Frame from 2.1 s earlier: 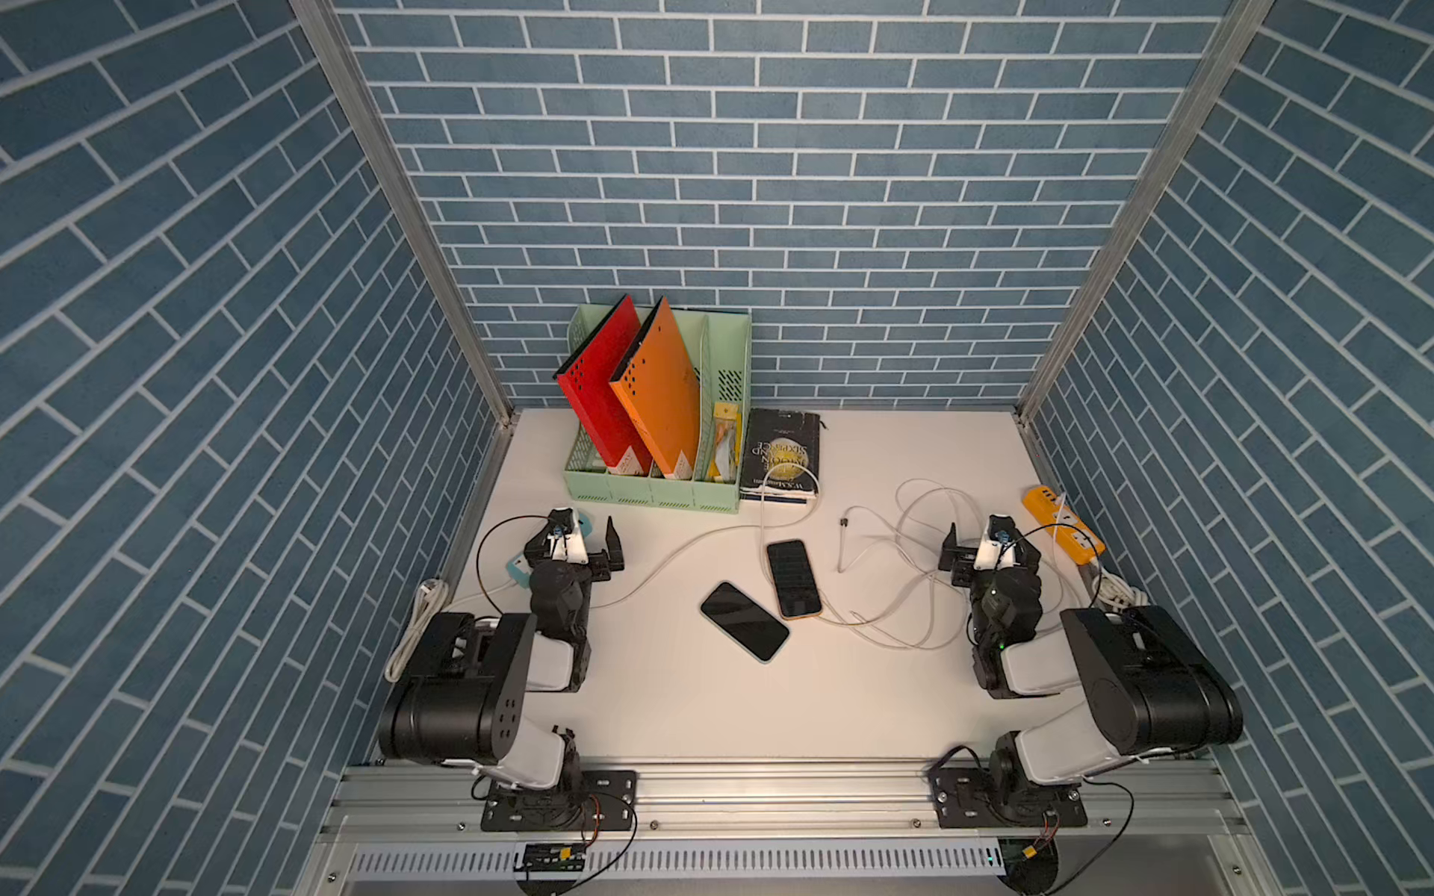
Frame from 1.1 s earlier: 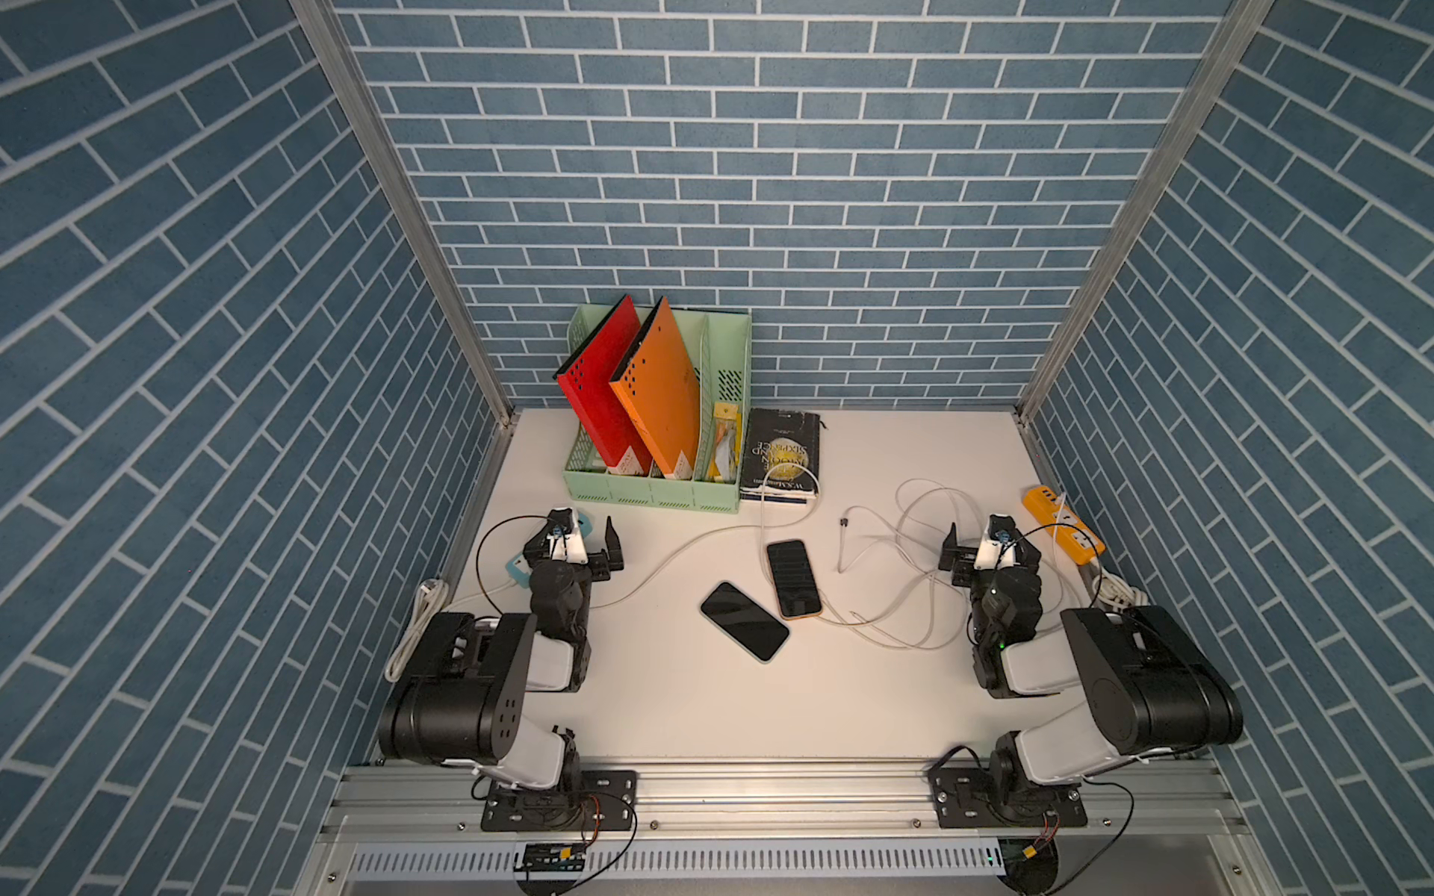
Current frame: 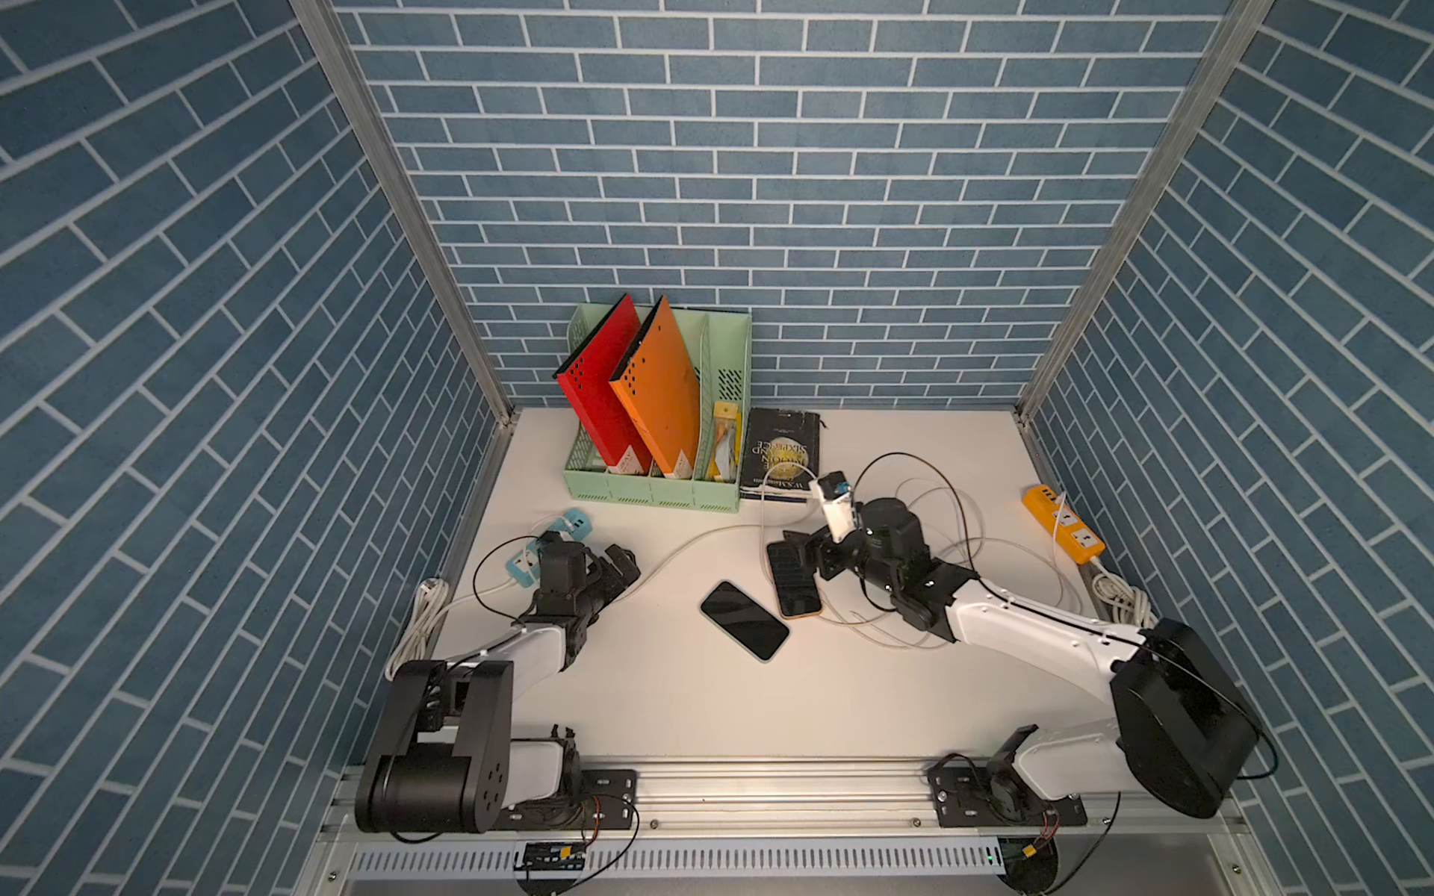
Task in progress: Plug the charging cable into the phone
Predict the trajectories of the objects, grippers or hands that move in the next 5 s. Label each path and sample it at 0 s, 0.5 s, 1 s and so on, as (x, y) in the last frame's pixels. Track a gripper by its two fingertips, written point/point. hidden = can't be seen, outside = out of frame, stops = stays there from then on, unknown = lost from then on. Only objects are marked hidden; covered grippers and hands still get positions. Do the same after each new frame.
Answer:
black phone with pale blue case: (744, 620) (744, 620) (744, 620) (744, 621) (742, 623) (741, 623) (726, 629) (726, 623) (728, 619) (725, 612) (716, 610)
robot's left gripper: (594, 587)/(632, 555) (594, 603)/(632, 571) (590, 605)/(629, 572) (588, 605)/(627, 573) (592, 606)/(631, 574) (615, 611)/(650, 580) (653, 612)/(684, 586) (694, 619)/(715, 602) (712, 608)/(718, 603) (716, 591)/(719, 589) (708, 591)/(712, 589)
robot's right gripper: (785, 534)/(823, 512) (714, 630)/(748, 588) (720, 632)/(755, 590) (726, 641)/(758, 602) (735, 648)/(763, 613) (733, 647)/(760, 614) (718, 650)/(744, 621) (715, 641)/(741, 616) (718, 642)/(743, 617) (766, 580)/(795, 561) (841, 568)/(861, 564)

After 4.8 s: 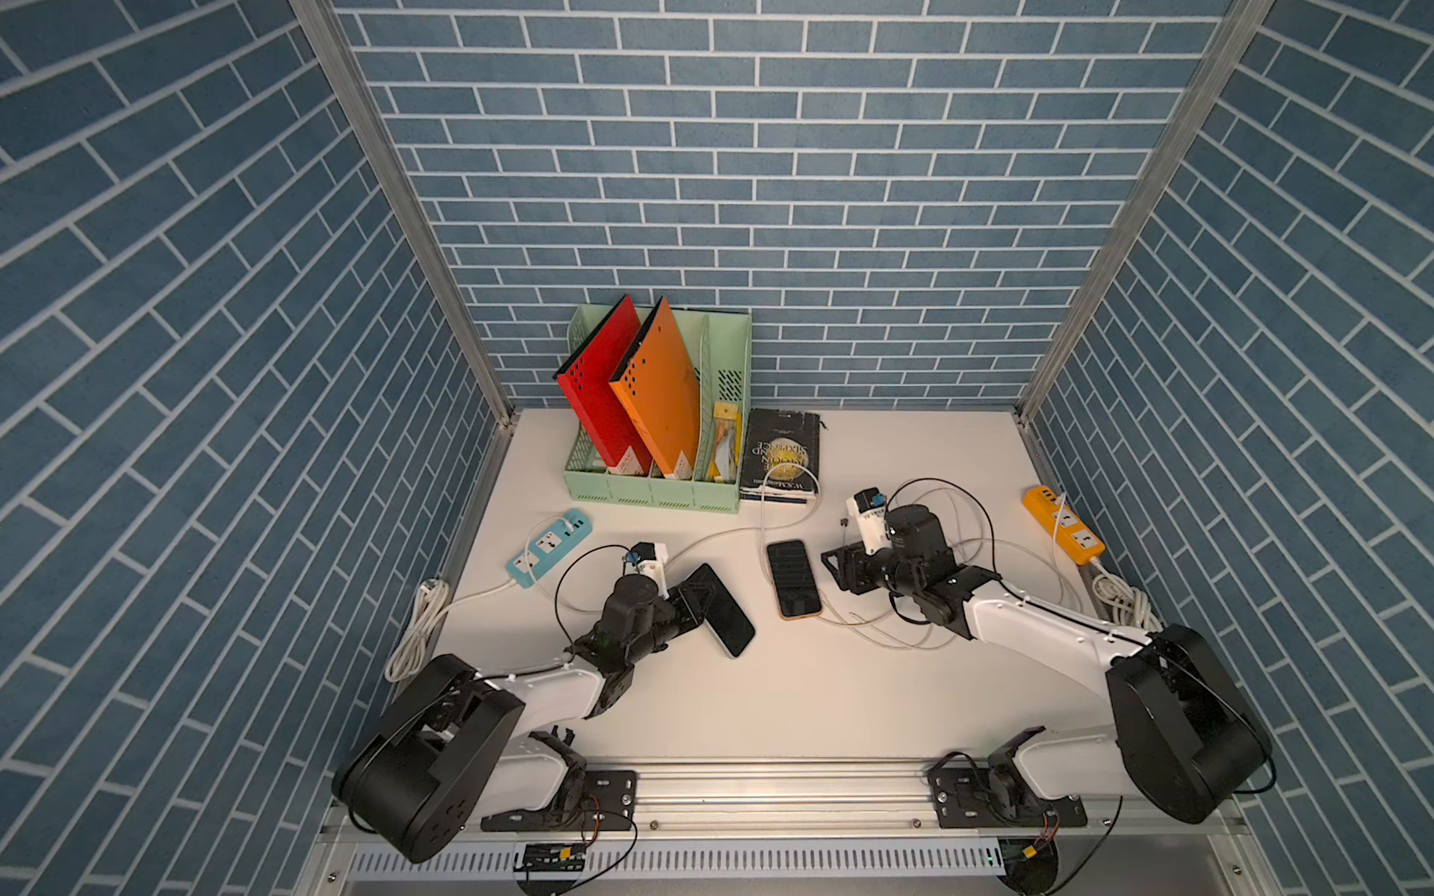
robot's right gripper: (822, 558)/(850, 550) (851, 592)/(869, 588) (864, 595)/(872, 594) (858, 619)/(872, 616) (864, 624)/(875, 622) (868, 636)/(879, 633) (870, 620)/(882, 617) (861, 619)/(878, 615) (857, 613)/(869, 610) (858, 614)/(861, 613) (851, 617)/(854, 615)

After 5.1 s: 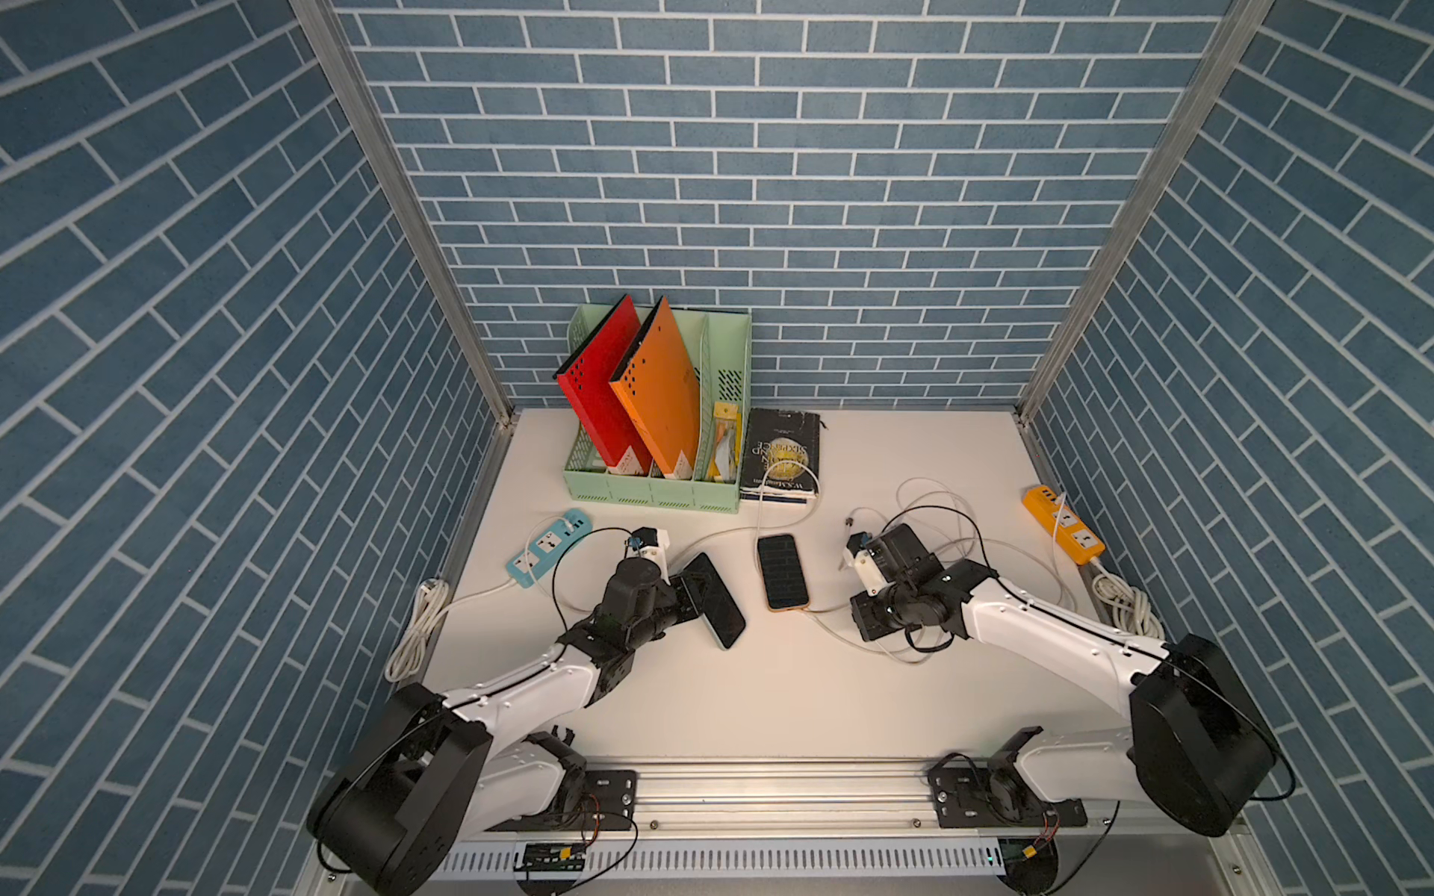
black phone with pale blue case: (713, 600) (713, 576) (715, 508) (728, 520) (736, 531) stops
white charging cable: (914, 585) (908, 579) (894, 551) (890, 568) stops
robot's left gripper: (705, 579)/(710, 578) (705, 561)/(709, 560) (707, 488)/(710, 487) (719, 496)/(720, 496) (727, 509)/(727, 508) stops
robot's right gripper: (854, 618)/(857, 617) (825, 619)/(827, 617) (799, 515)/(800, 514) (794, 579)/(794, 577) (778, 595)/(778, 594) (776, 595)/(776, 594) (775, 594)/(774, 593) (774, 593)/(774, 592) (774, 590)/(774, 589) stops

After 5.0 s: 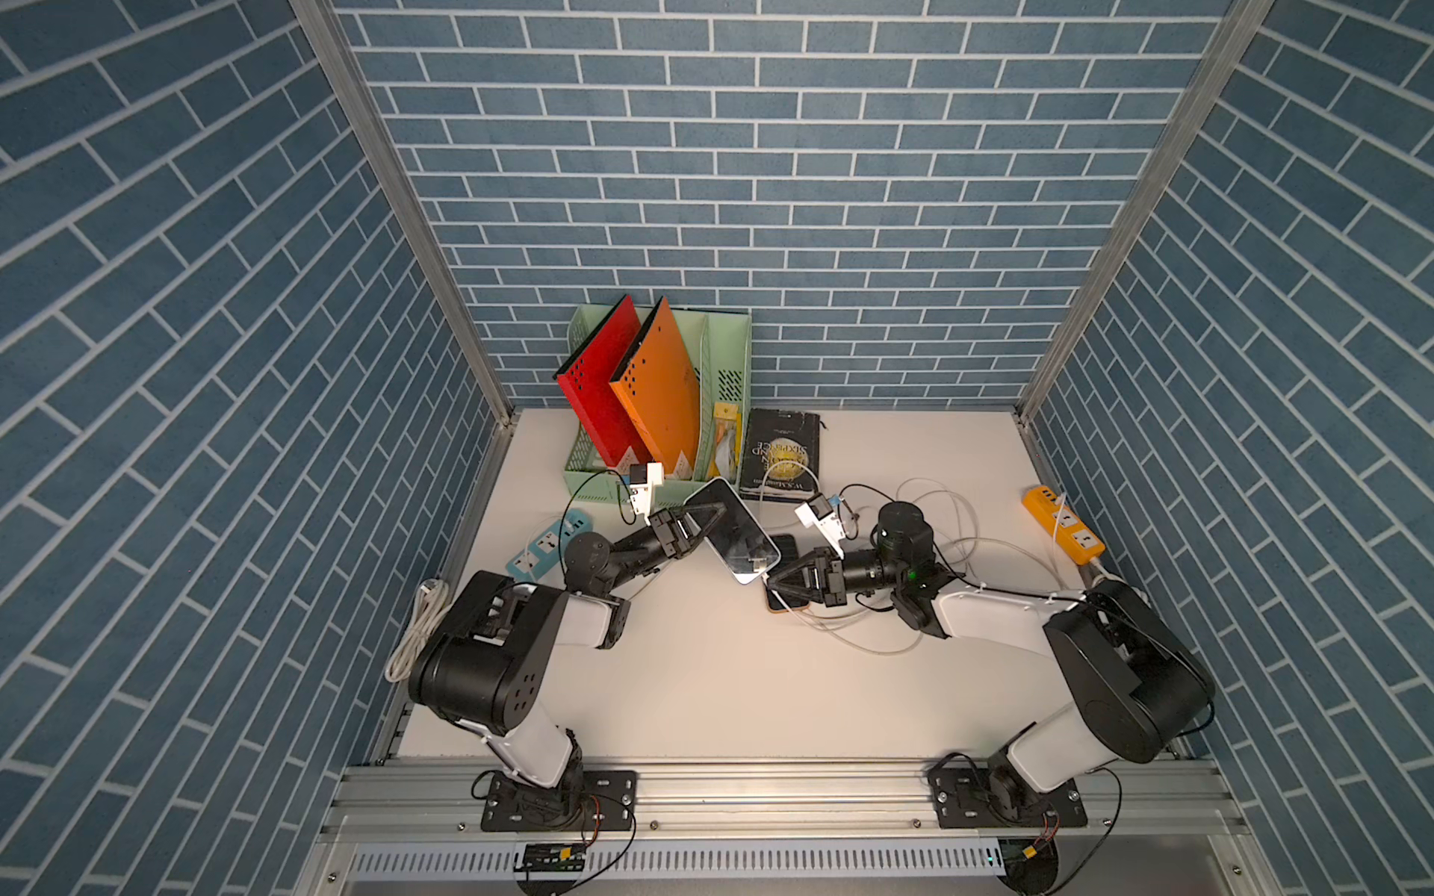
black phone with pale blue case: (733, 531) (730, 531) (726, 524) (722, 555) (718, 585) (708, 602) stops
robot's left gripper: (726, 509)/(726, 508) (725, 510)/(725, 509) (720, 504)/(720, 503) (731, 532)/(731, 531) (716, 571)/(718, 569) (699, 582)/(704, 580) (666, 594)/(693, 581) (636, 588)/(667, 572) (662, 573)/(688, 562) (729, 570)/(752, 563) (743, 572)/(765, 563)
robot's right gripper: (768, 581)/(768, 580) (764, 577)/(765, 577) (759, 568)/(759, 568) (781, 532)/(783, 526) (795, 556)/(819, 553) (765, 572)/(811, 558) (758, 583)/(805, 565) (761, 580)/(799, 566) (777, 572)/(816, 558) (775, 596)/(808, 579) (760, 603)/(790, 583)

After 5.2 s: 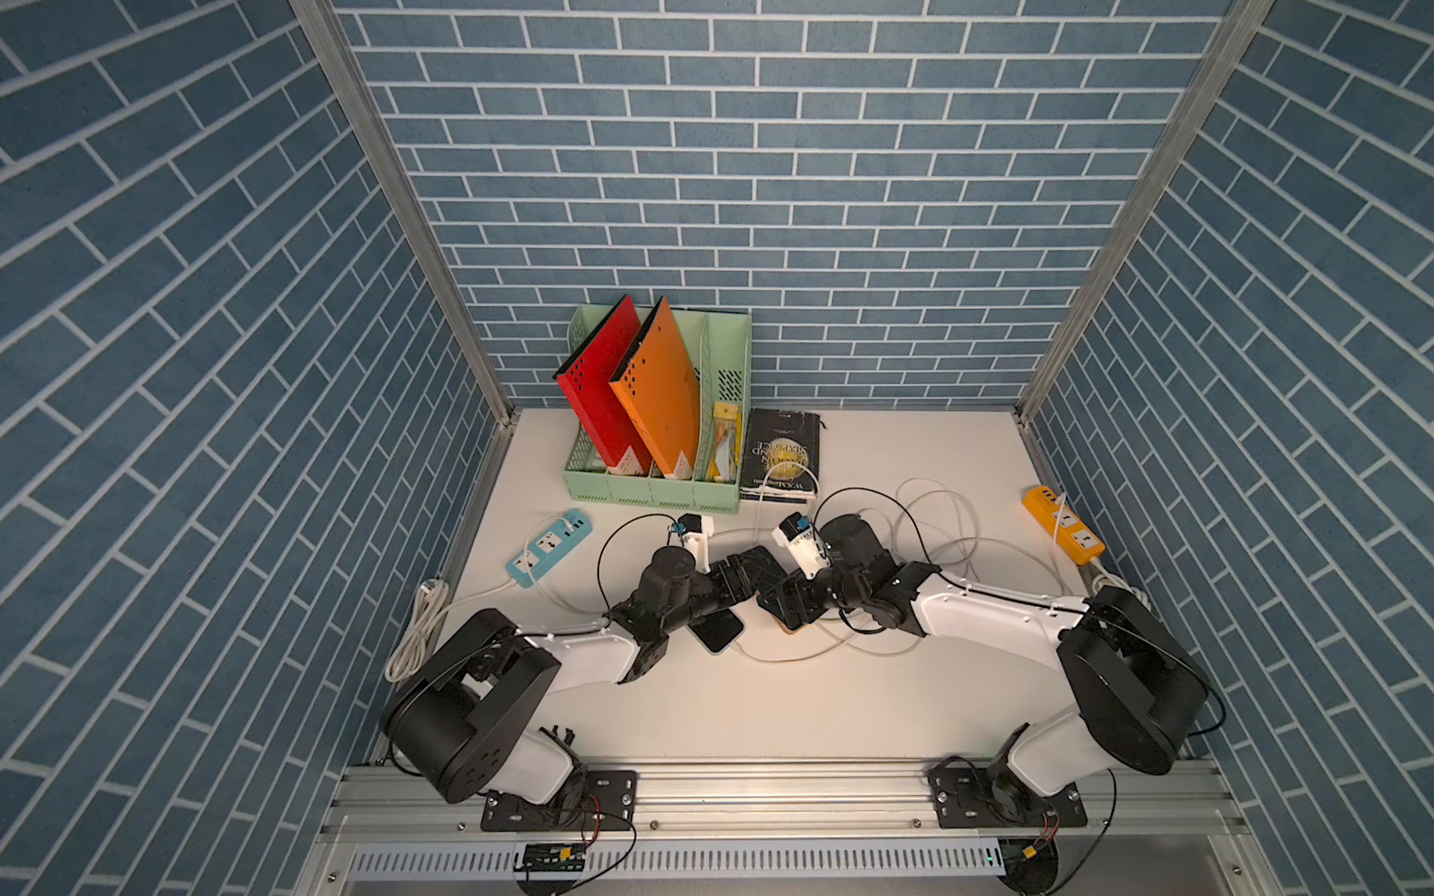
black phone with pink case: (775, 589) (771, 588) (764, 585) (746, 567) (728, 533) (726, 521) stops
robot's left gripper: (747, 571)/(768, 563) (762, 571)/(770, 568) (762, 567)/(765, 566) (740, 558)/(744, 557) (717, 478)/(721, 477) (719, 501)/(723, 500) stops
robot's right gripper: (758, 602)/(787, 582) (754, 601)/(782, 580) (766, 580)/(804, 554) (850, 517)/(896, 517) (908, 521)/(948, 531) (869, 561)/(894, 561) (810, 623)/(822, 615) (811, 635)/(826, 624) (809, 633)/(823, 624) (814, 638)/(826, 628) (808, 628)/(826, 615)

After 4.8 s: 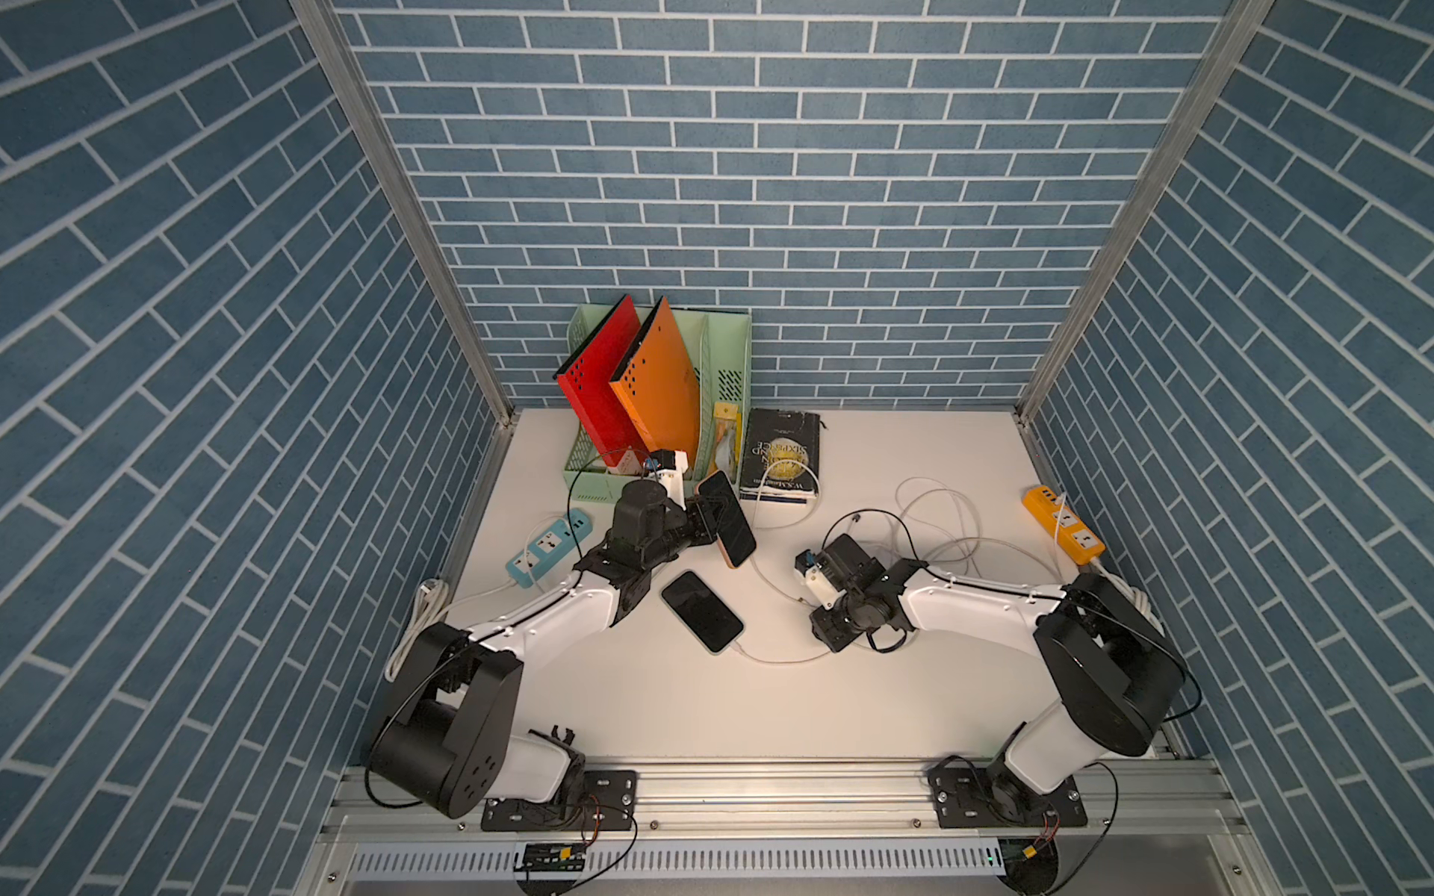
robot's right gripper: (815, 635)/(830, 624) (799, 613)/(817, 600) (798, 609)/(811, 599) (798, 604)/(802, 601) (806, 596)/(809, 593) (790, 607)/(793, 604) (782, 618)/(784, 616) (780, 619)/(782, 616) (778, 621)/(783, 615) (779, 619)/(781, 617) (789, 579)/(792, 577)

